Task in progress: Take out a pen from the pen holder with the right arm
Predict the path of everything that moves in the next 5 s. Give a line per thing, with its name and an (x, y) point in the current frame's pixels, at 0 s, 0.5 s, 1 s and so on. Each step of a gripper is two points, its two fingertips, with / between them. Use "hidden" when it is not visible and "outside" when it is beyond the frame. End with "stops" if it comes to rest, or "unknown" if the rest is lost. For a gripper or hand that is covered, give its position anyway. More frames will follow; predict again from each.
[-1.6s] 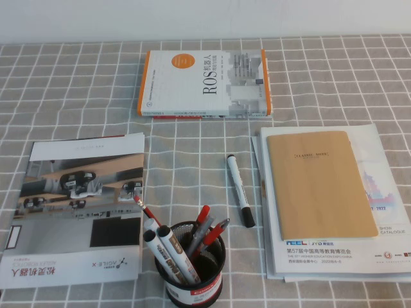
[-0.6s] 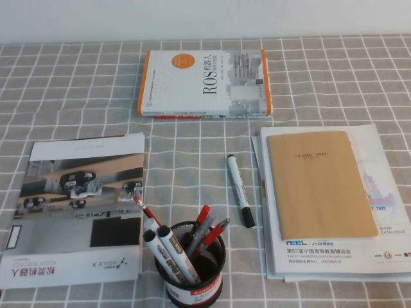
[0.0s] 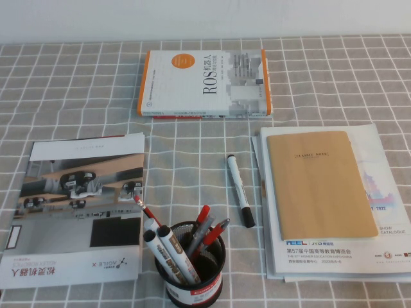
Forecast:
black robot gripper: outside outside outside (358, 194)/(358, 185) (254, 196)/(261, 188) (254, 214)/(285, 194) (214, 238)/(241, 212) (217, 234)/(242, 212) (210, 227)/(237, 208) (206, 224)/(234, 206) (207, 223)/(233, 209)

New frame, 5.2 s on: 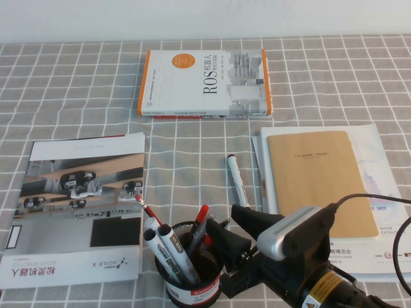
red gel pen: (204, 246) (204, 246) (203, 246) (203, 242) (205, 235) (210, 227) (228, 186) (245, 145) (249, 133) (249, 128) (250, 145)
black robot gripper: (207, 223)/(232, 209) (207, 224)/(228, 212) (207, 224)/(222, 215) (208, 218)/(219, 211) (211, 210)/(222, 203) (215, 203)/(226, 195) (229, 157)/(242, 149) (243, 112)/(258, 102) (246, 98)/(260, 89) (246, 92)/(259, 85) (243, 108)/(256, 102)

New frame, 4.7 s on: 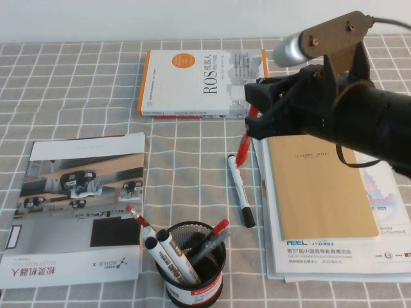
red gel pen: (249, 126) (250, 158) (251, 191) (233, 193) (227, 195) stops
black robot gripper: (246, 89)/(259, 83) (241, 120)/(253, 115) (236, 151)/(248, 148) (216, 159)/(228, 155) (207, 159)/(220, 155) (209, 154)/(223, 149) (223, 139)/(236, 133) (304, 182)/(313, 175) (344, 246)/(352, 237) (367, 234)/(372, 226) outside

